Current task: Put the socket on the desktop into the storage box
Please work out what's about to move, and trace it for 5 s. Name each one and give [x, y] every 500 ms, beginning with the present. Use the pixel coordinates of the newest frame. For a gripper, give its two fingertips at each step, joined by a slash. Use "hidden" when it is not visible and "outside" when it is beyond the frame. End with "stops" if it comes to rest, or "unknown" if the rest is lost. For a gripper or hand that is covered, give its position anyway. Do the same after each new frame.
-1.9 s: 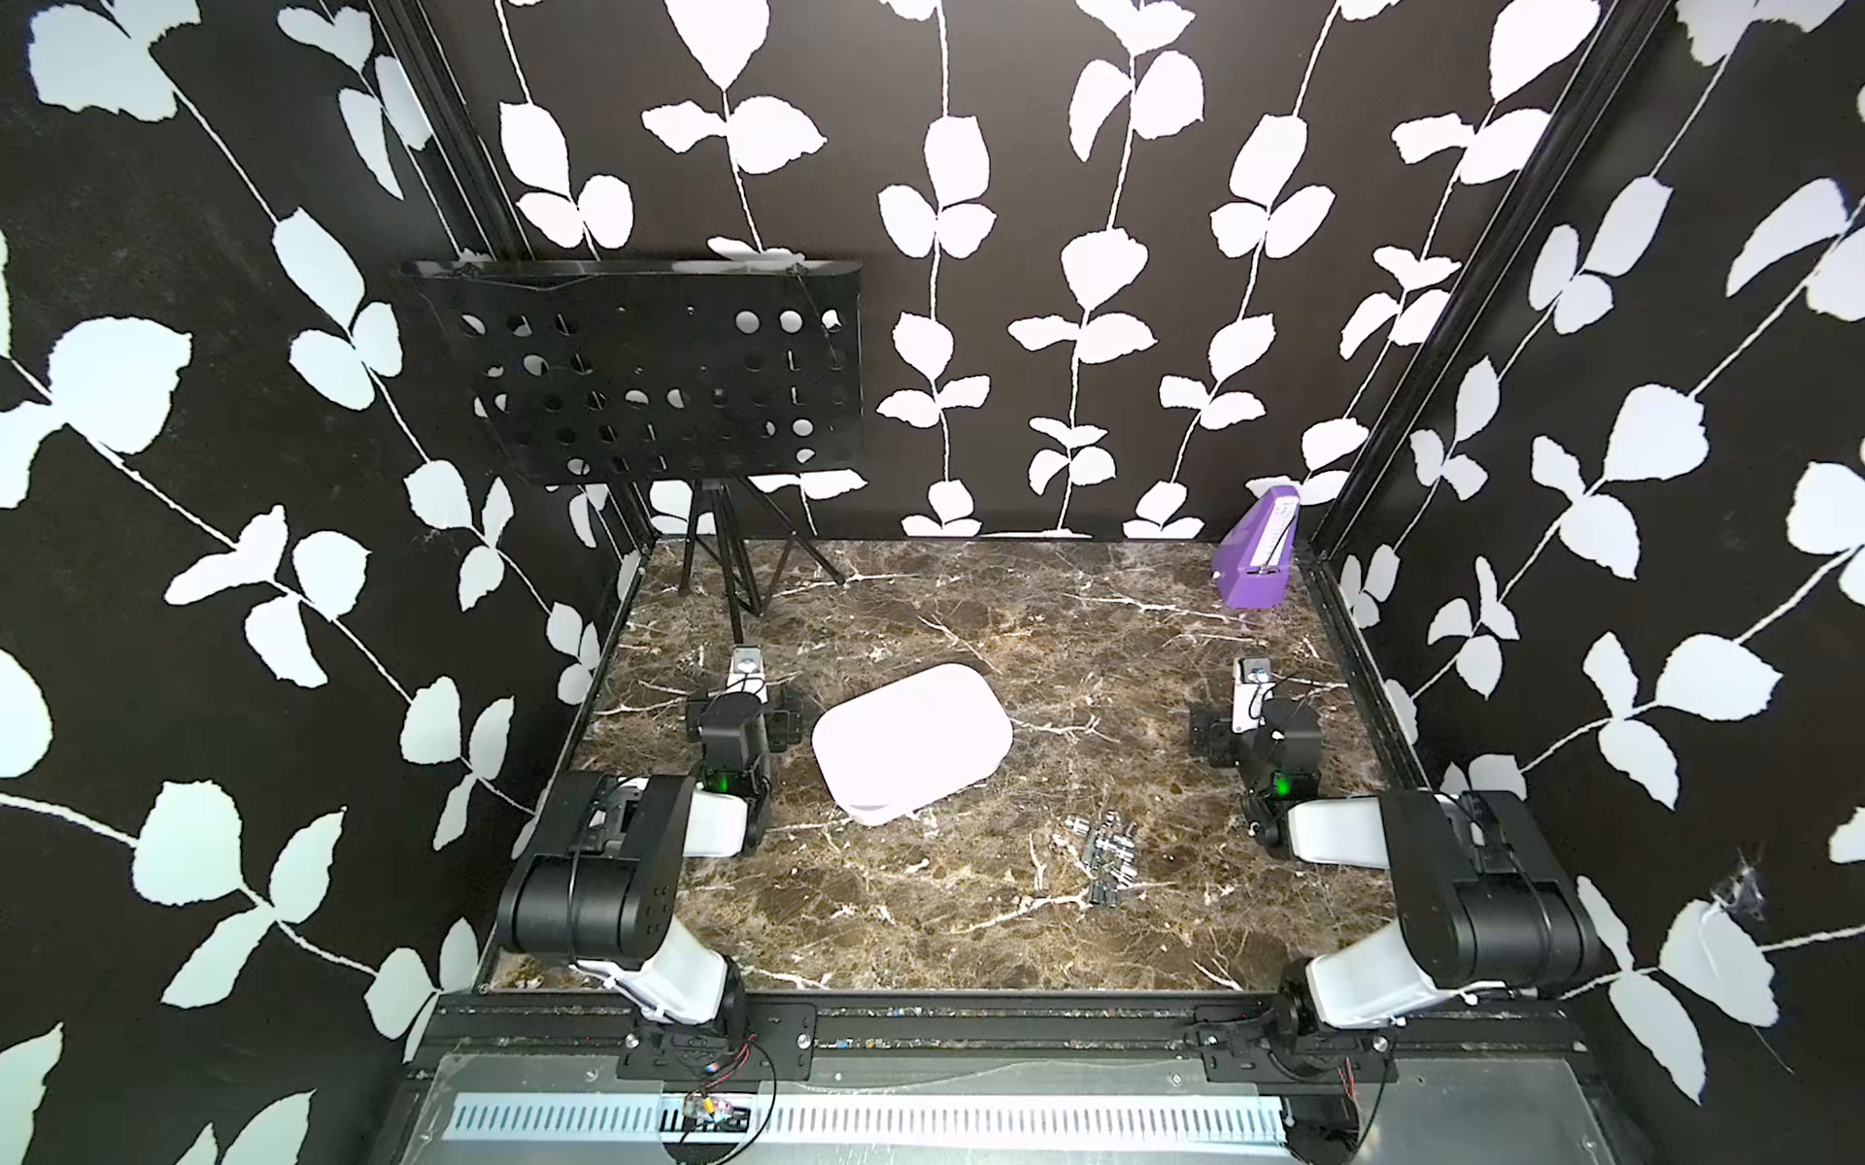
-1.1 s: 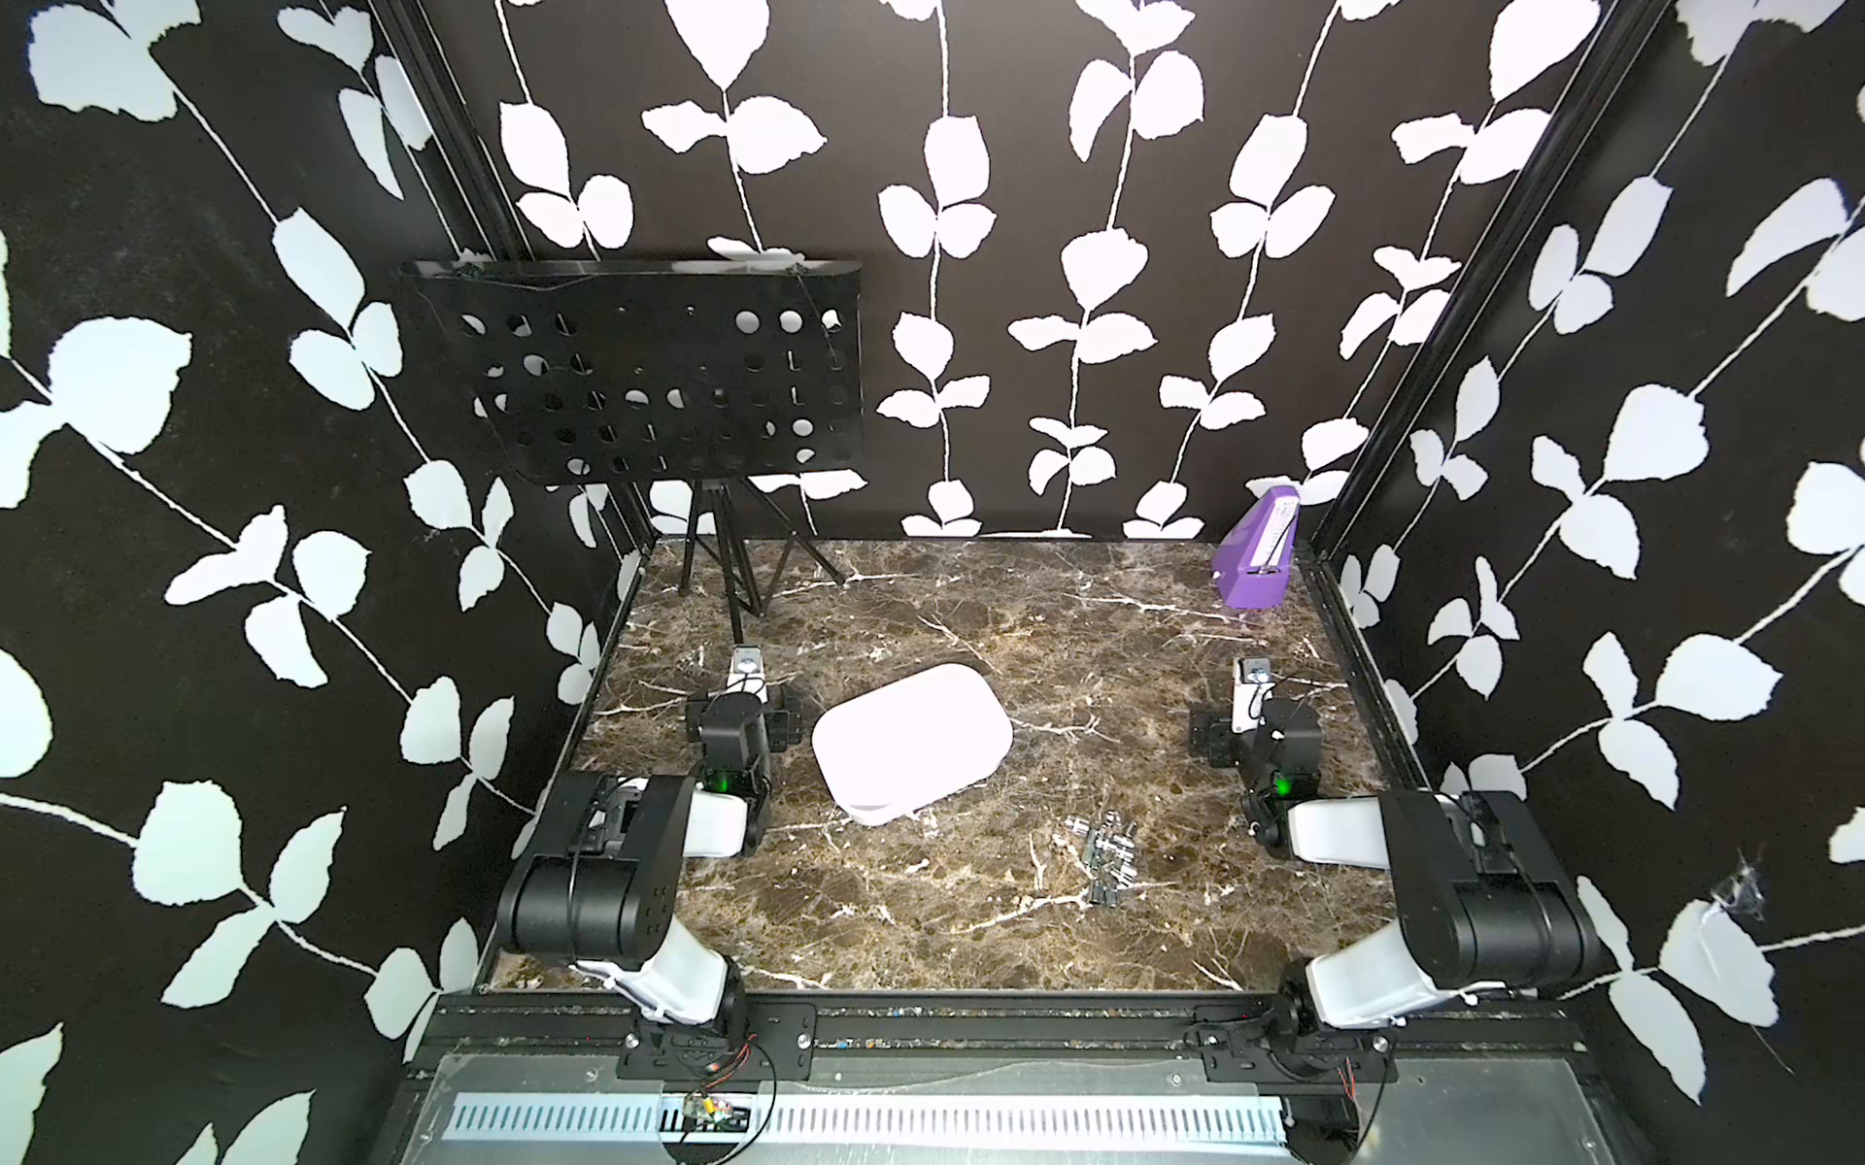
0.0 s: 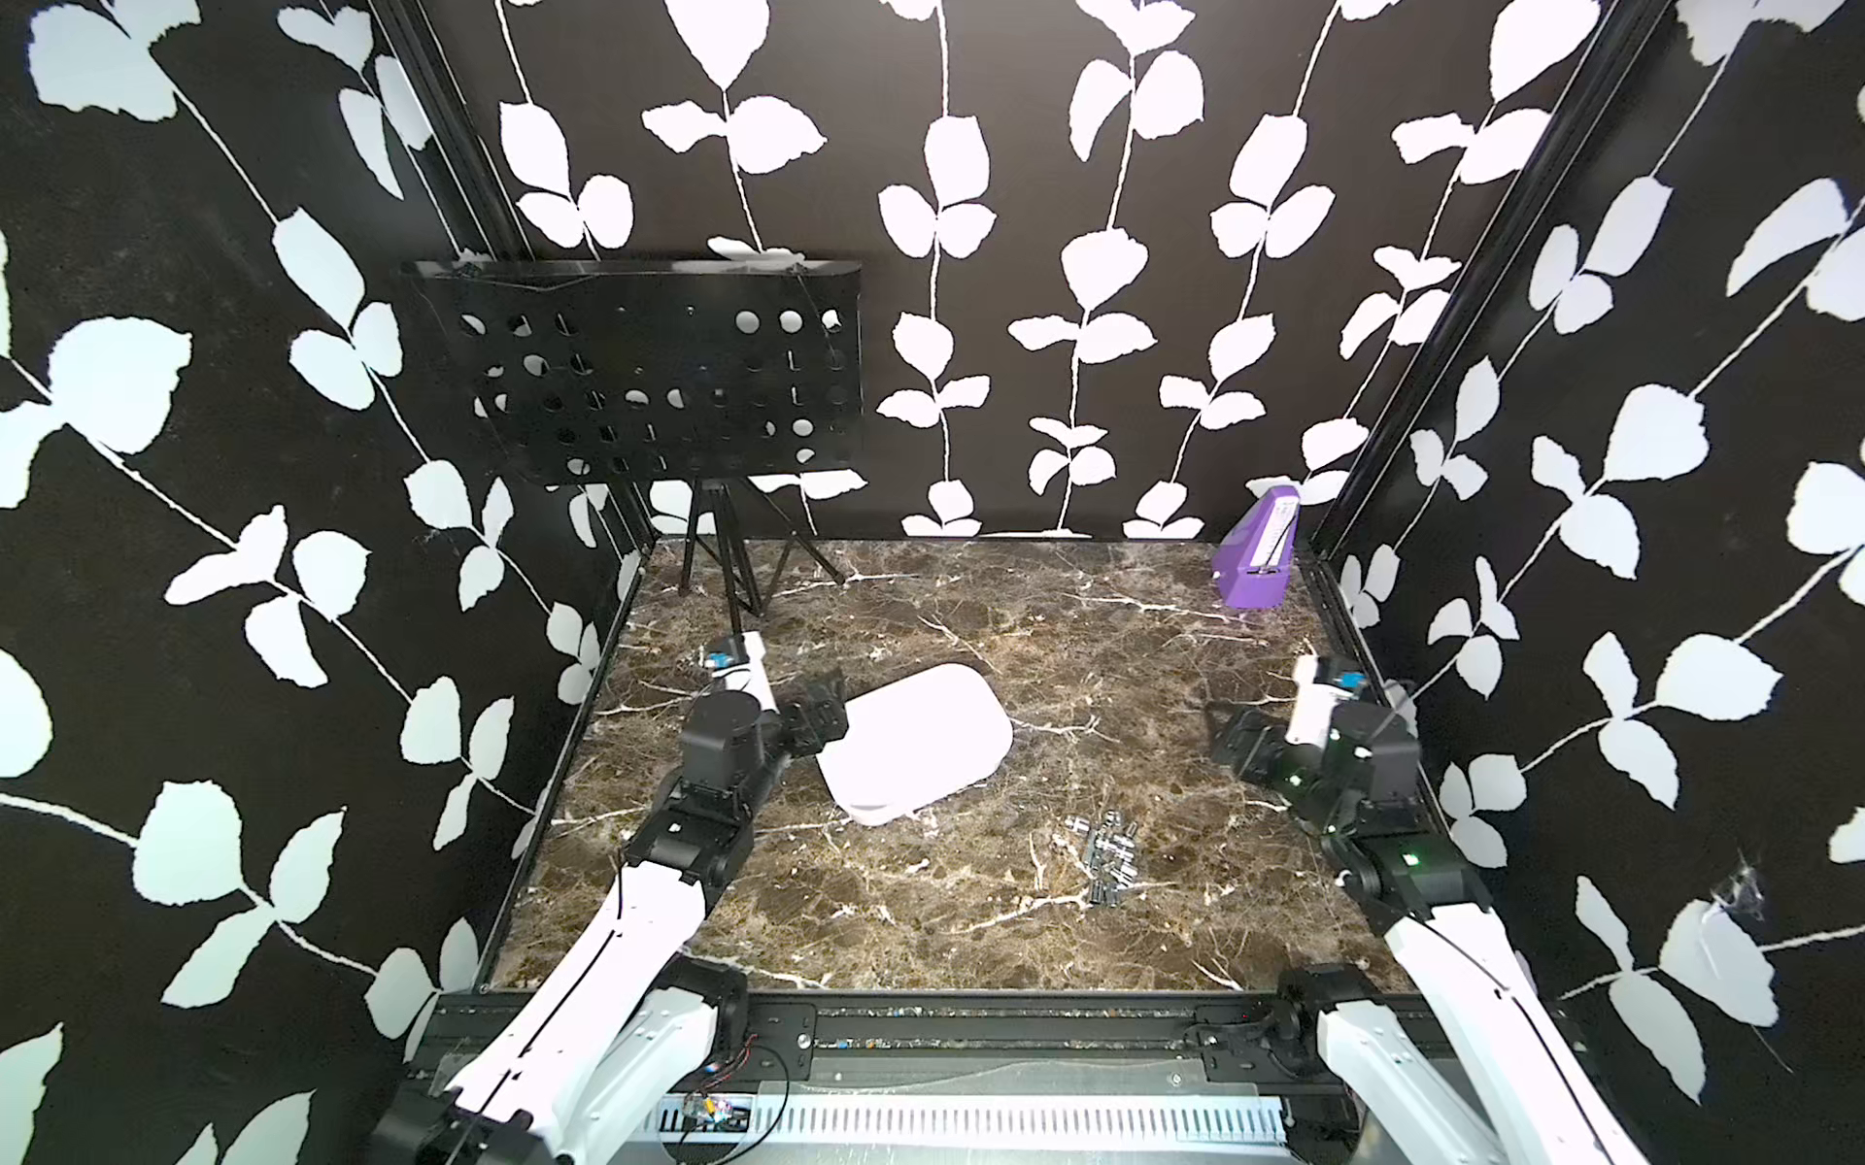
small metal socket: [1087, 865] [1087, 865] [1087, 865] hidden hidden hidden [1087, 865] [1087, 865] [1081, 861] [1075, 850] [999, 792]
robot's left gripper: [767, 690]/[832, 673] [833, 755]/[896, 760] [811, 777]/[875, 775] [814, 784]/[877, 782] [810, 779]/[873, 777] [811, 779]/[875, 776] [812, 778]/[875, 776] [812, 778]/[875, 776] [812, 777]/[875, 775] [805, 774]/[868, 771] [793, 777]/[858, 770]
robot's right gripper: [1206, 705]/[1259, 725] [1071, 789]/[1111, 770] [1059, 821]/[1091, 799] [1062, 832]/[1085, 813] [1065, 842]/[1088, 822] [1066, 843]/[1087, 824] [1067, 840]/[1086, 823] [1066, 840]/[1085, 824] [1066, 835]/[1078, 824] [1050, 815]/[1062, 805] [985, 752]/[1000, 745]

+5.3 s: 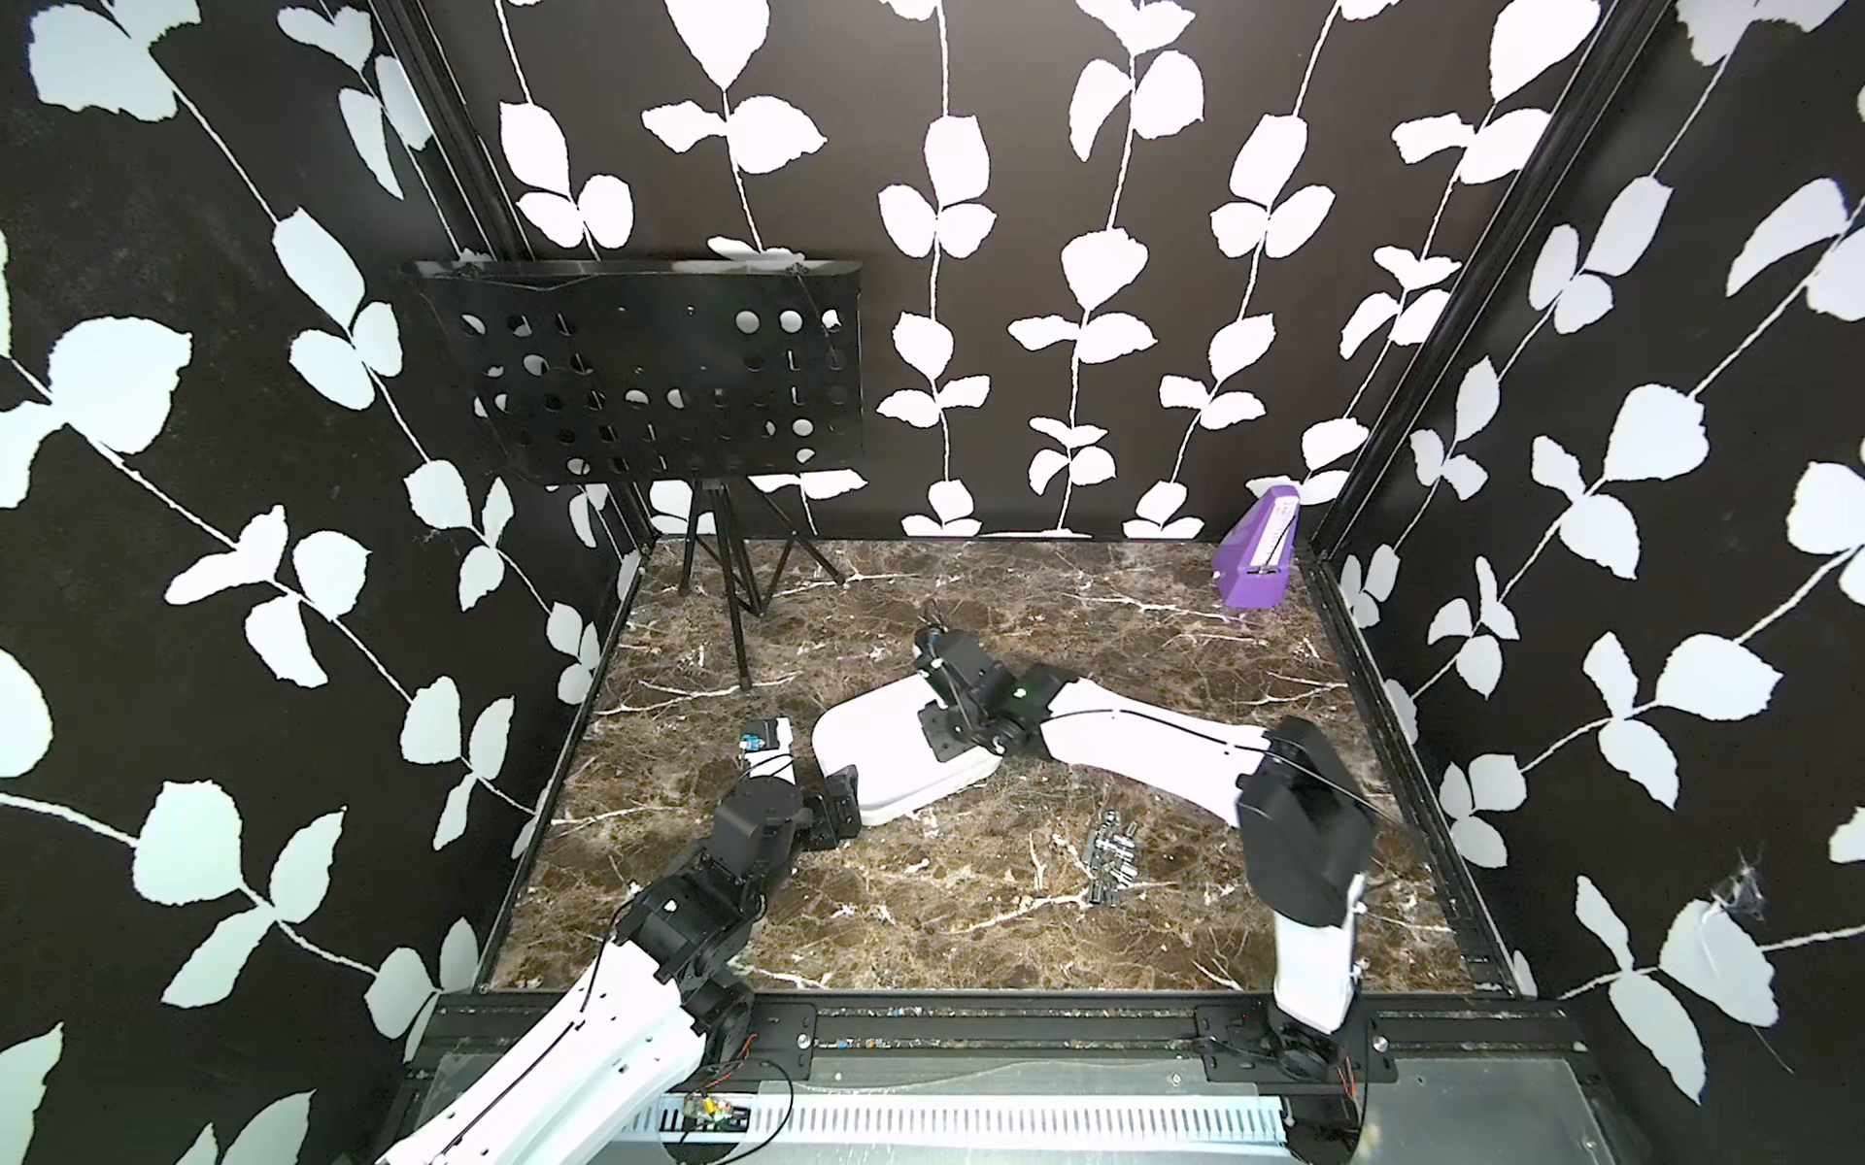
robot's left gripper: [787, 779]/[852, 771] [786, 778]/[852, 769] [797, 779]/[862, 773] [832, 774]/[893, 778] [847, 774]/[903, 782] [836, 778]/[893, 780] stops
robot's right gripper: [933, 725]/[947, 719] [916, 727]/[931, 721] [916, 726]/[944, 714] [1042, 755]/[1073, 741] [1095, 784]/[1122, 781] [1095, 806]/[1120, 803] [1091, 813]/[1113, 810] stops

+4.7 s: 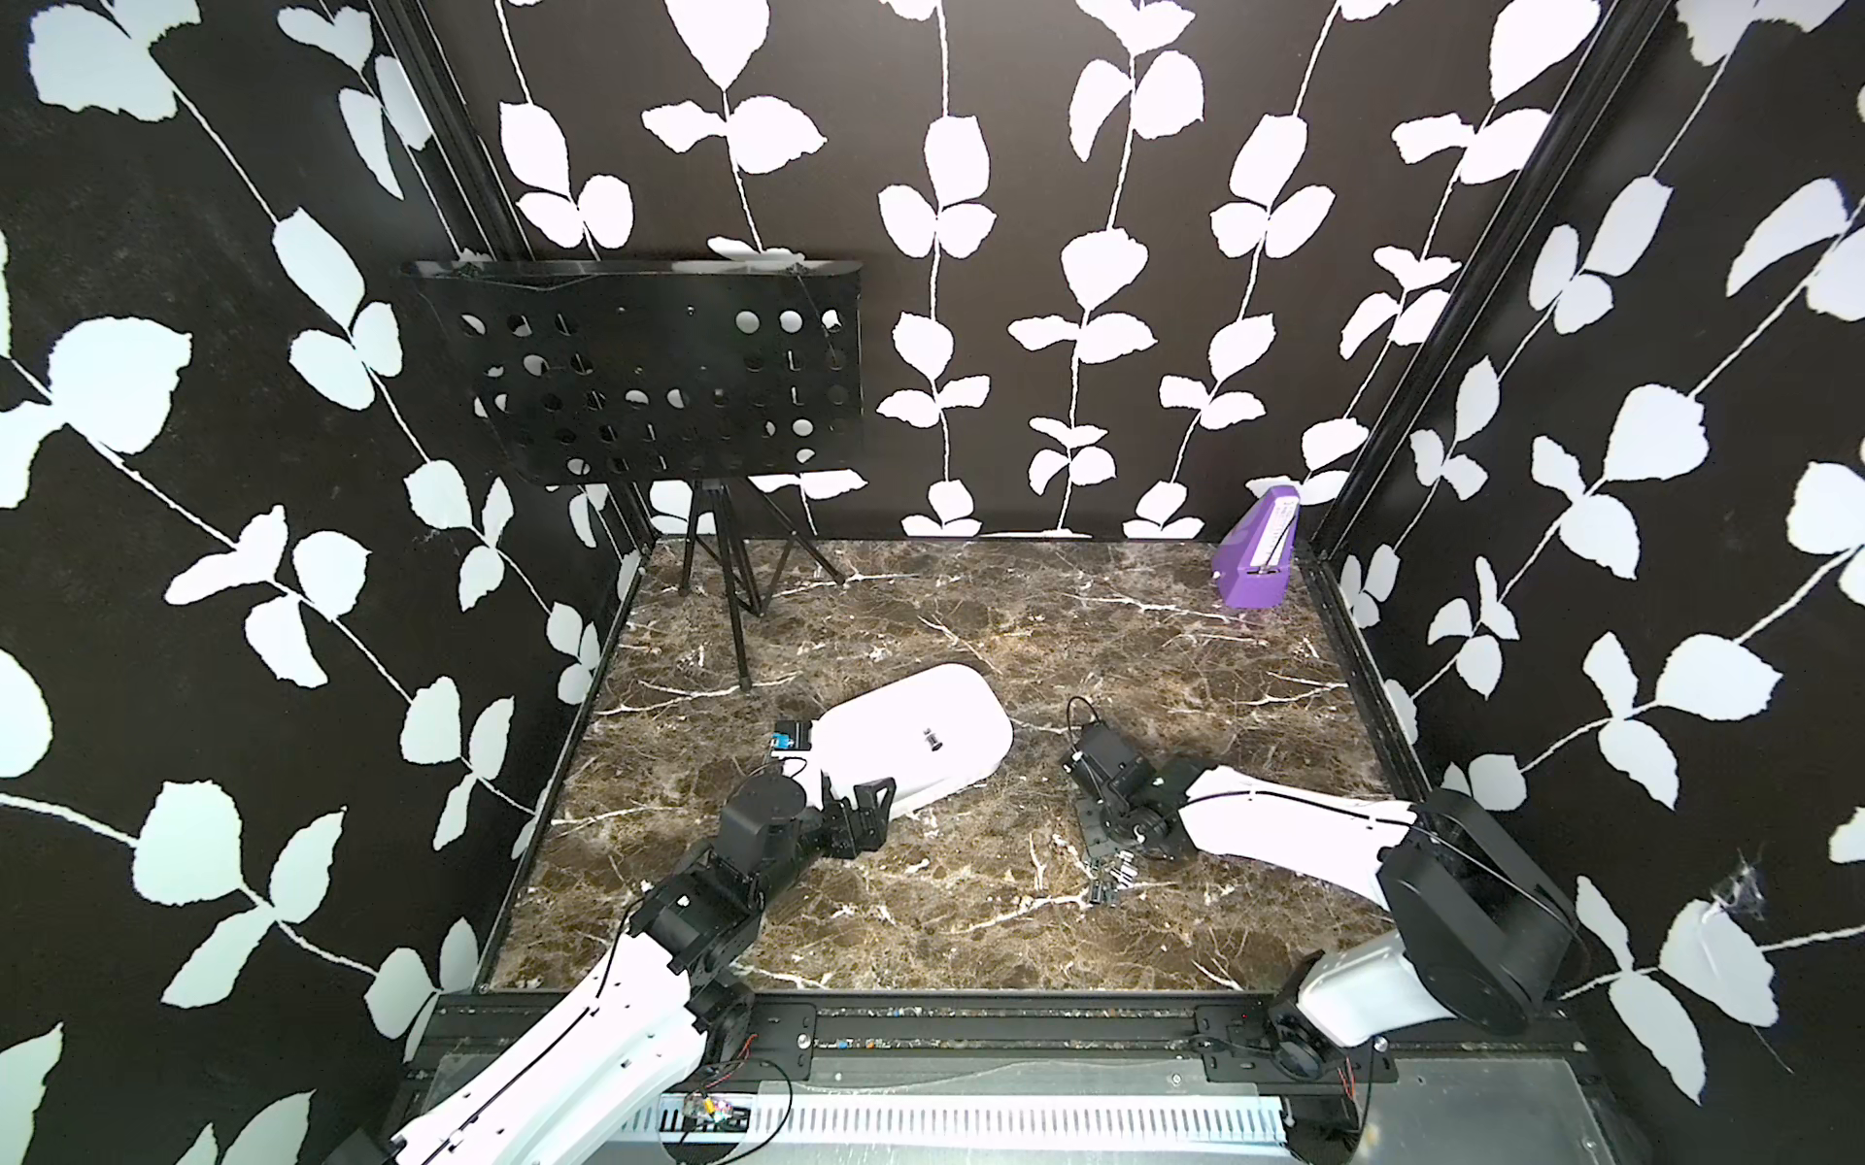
small metal socket: [1101, 848] [1101, 848] [1110, 845] [1049, 813] [930, 757] [938, 747] [950, 738] [965, 731] [960, 738] stops
robot's left gripper: [833, 782]/[891, 783] [832, 781]/[889, 781] [828, 780]/[887, 780] [806, 777]/[868, 773] [803, 779]/[867, 774] [802, 778]/[866, 773] [804, 778]/[867, 774] [823, 779]/[880, 779] [903, 803]/[958, 825] [901, 785]/[960, 806] [900, 784]/[959, 805]
robot's right gripper: [1096, 825]/[1112, 822] [1097, 824]/[1108, 822] [1091, 803]/[1101, 801] [1036, 772]/[1046, 768] [930, 727]/[940, 723] [931, 733]/[944, 728] [934, 735]/[956, 726] [1077, 779]/[1104, 769] [1107, 811]/[1130, 804] [1128, 826]/[1149, 823] [1119, 839]/[1137, 836]

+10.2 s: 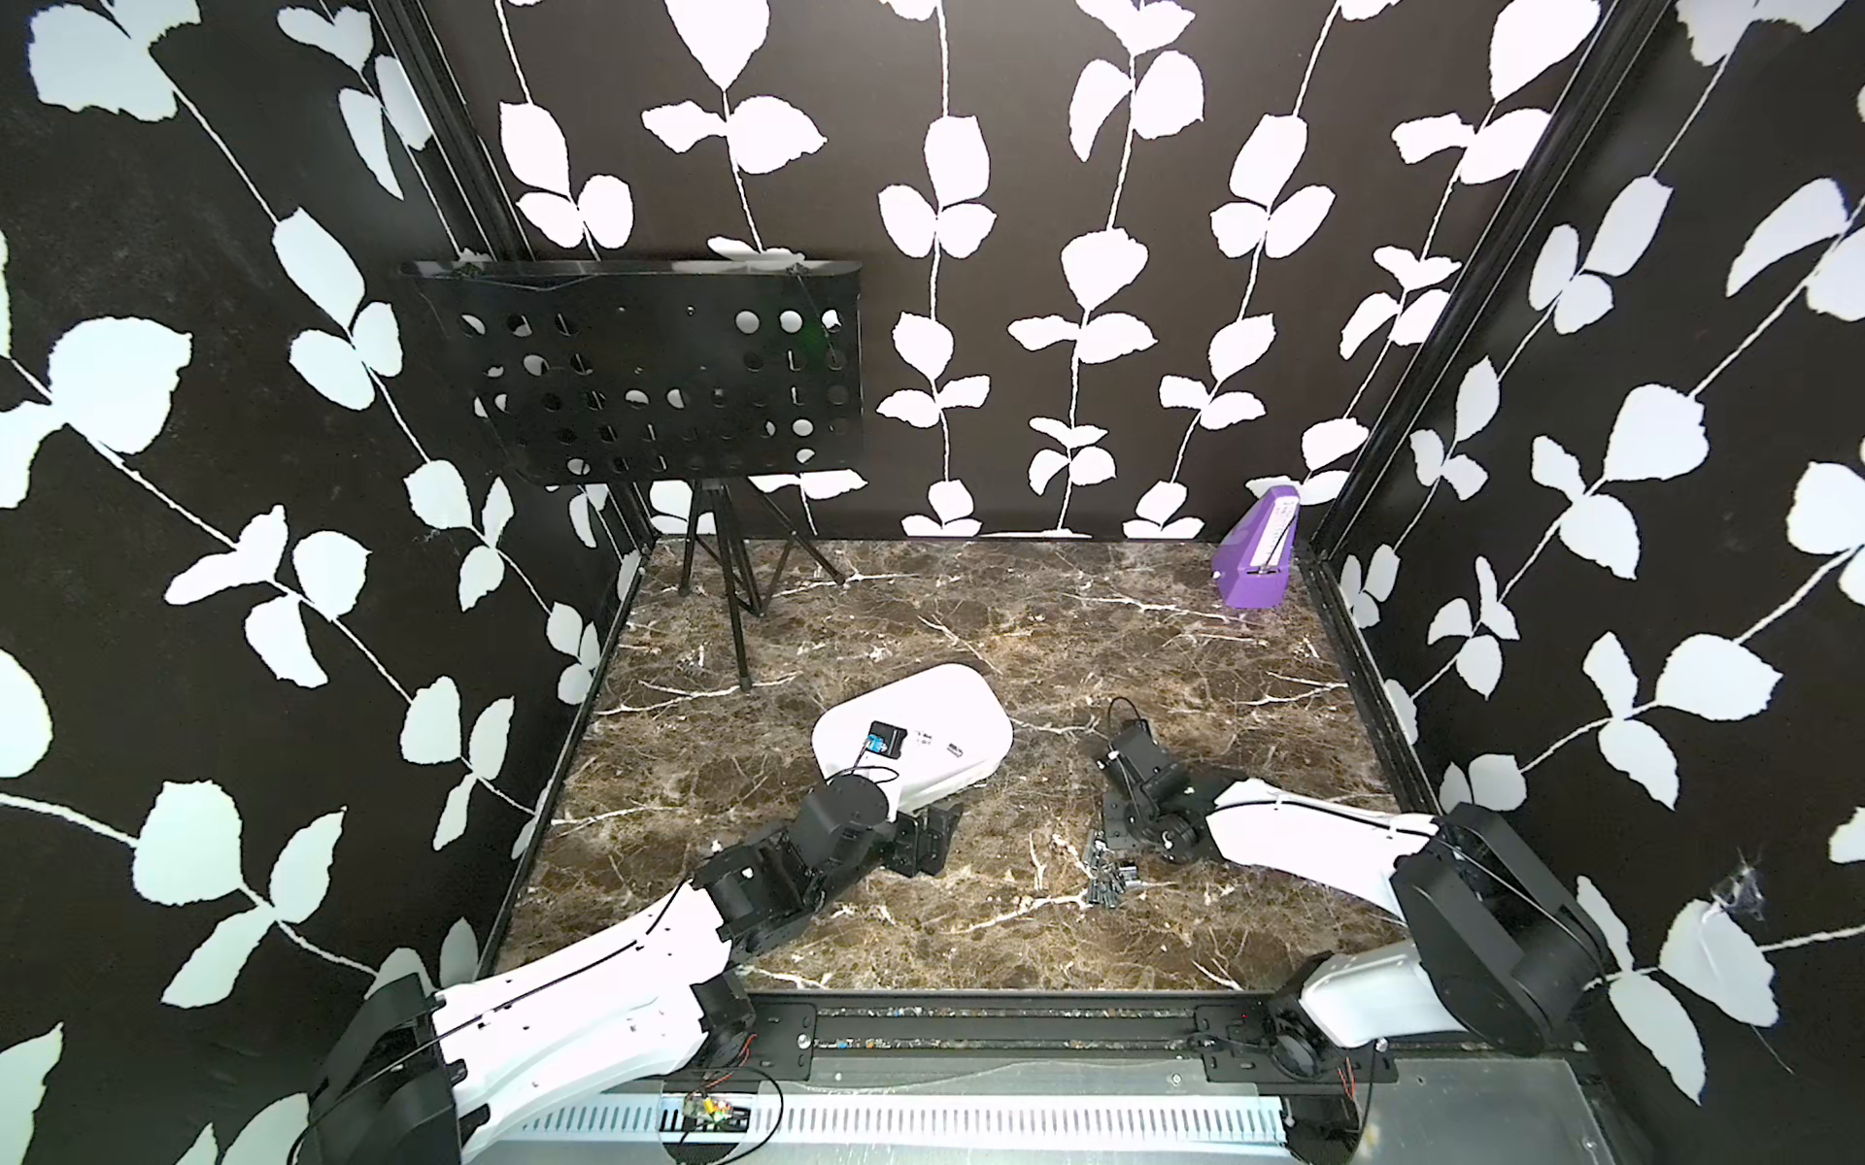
small metal socket: [1122, 848] [1119, 840] [1083, 809] [970, 754] [935, 745] [935, 750] [935, 754] [937, 753] [943, 744] [951, 738] [956, 734]
robot's left gripper: [900, 785]/[959, 806] [882, 778]/[945, 796] [814, 775]/[884, 779] [810, 773]/[882, 777] [813, 774]/[885, 780] [849, 777]/[916, 790] [881, 782]/[944, 801] stops
robot's right gripper: [1120, 818]/[1130, 818] [1125, 805]/[1132, 805] [1069, 770]/[1076, 769] [941, 719]/[948, 718] [920, 730]/[940, 725] [1011, 741]/[1038, 731] [1108, 796]/[1138, 792] [1109, 809]/[1127, 807] stops

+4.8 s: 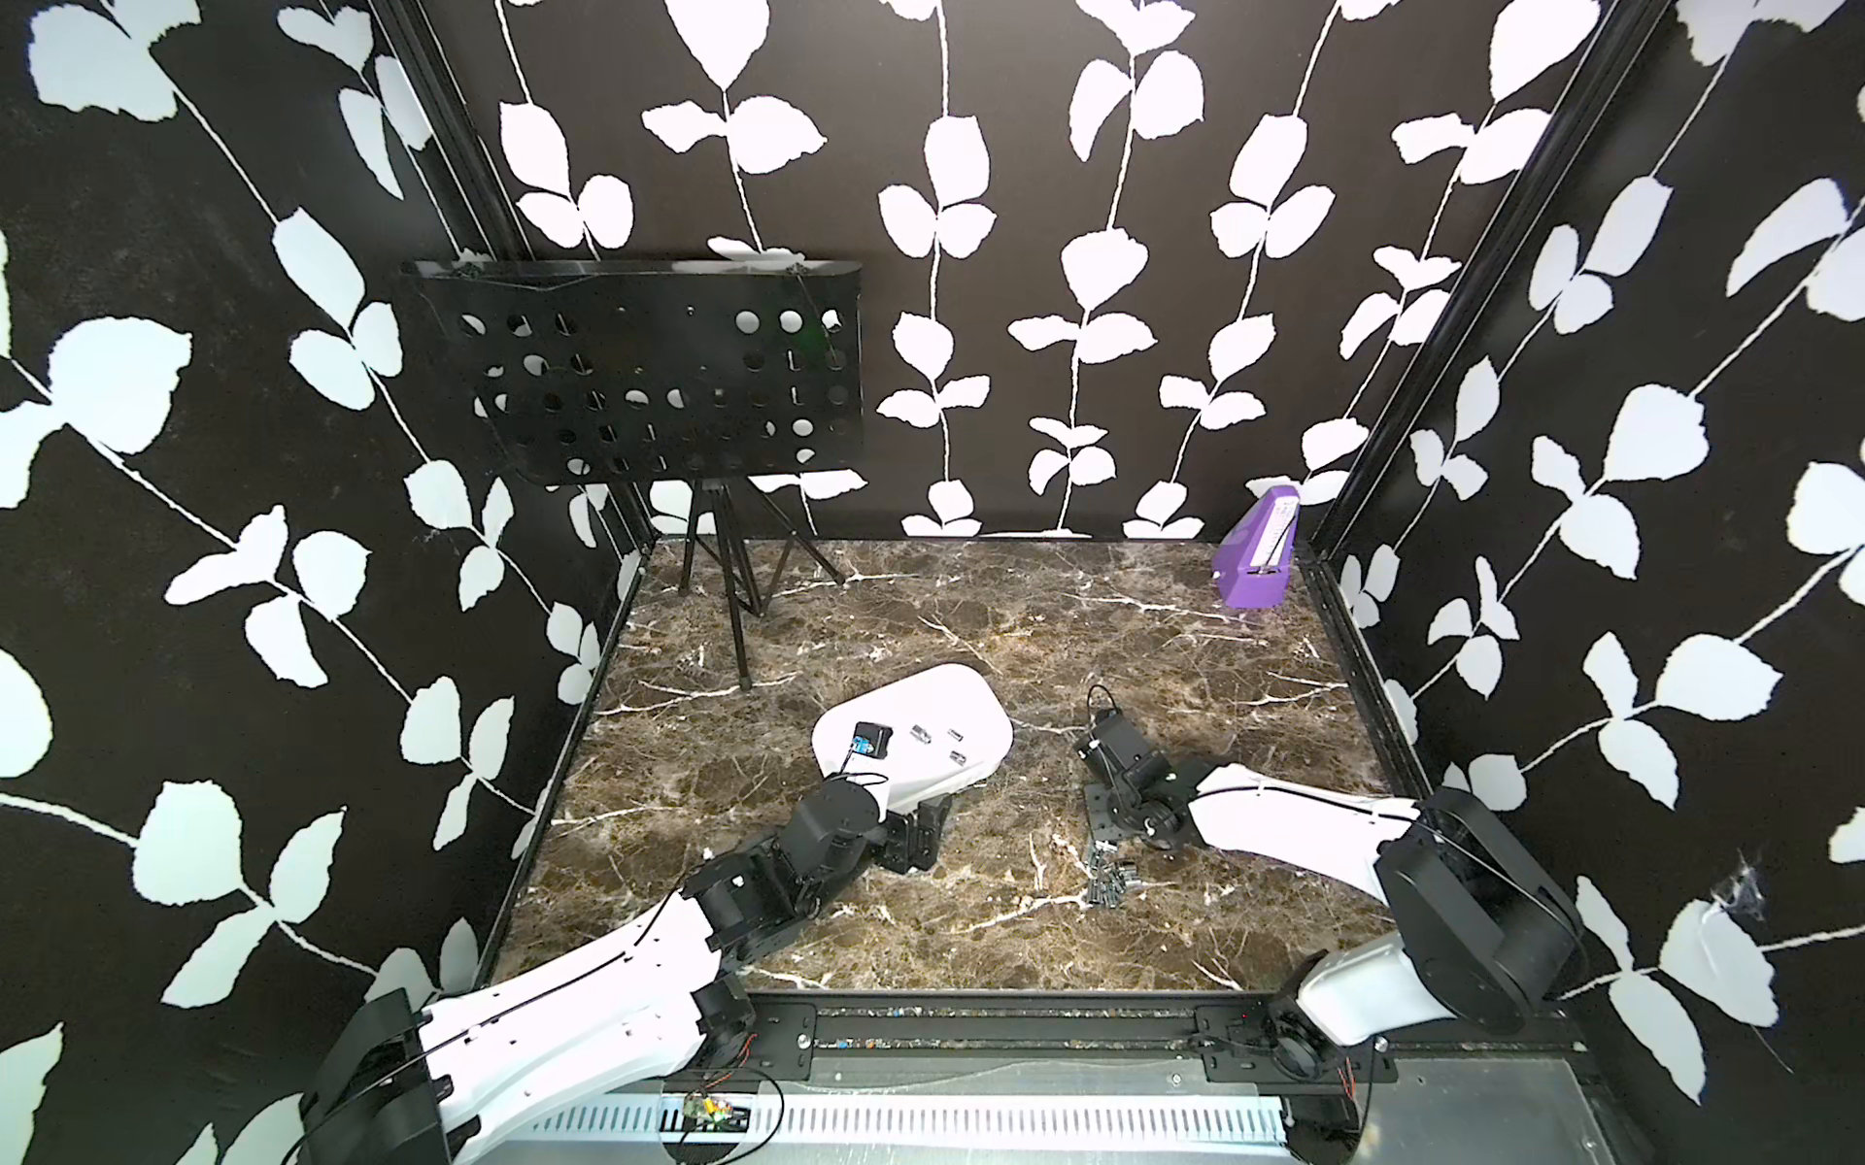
small metal socket: [1107, 824] [1107, 824] [1107, 824] [1107, 824] [1107, 824] [1107, 827] [1105, 827] [1063, 799] [1026, 802] [1015, 825] [1007, 828]
robot's left gripper: [885, 779]/[948, 798] [881, 777]/[943, 795] [867, 774]/[931, 789] [837, 775]/[906, 786] [821, 776]/[893, 783] [819, 778]/[891, 786] stops
robot's right gripper: [1101, 808]/[1117, 806] [1103, 810]/[1111, 809] [1102, 803]/[1106, 802] [1100, 798]/[1104, 798] [1098, 798]/[1101, 798] [1103, 803]/[1106, 803] [1097, 802]/[1099, 801] [1053, 782]/[1054, 782] [1003, 769]/[1030, 761] [999, 805]/[1036, 792] [992, 800]/[1025, 790]

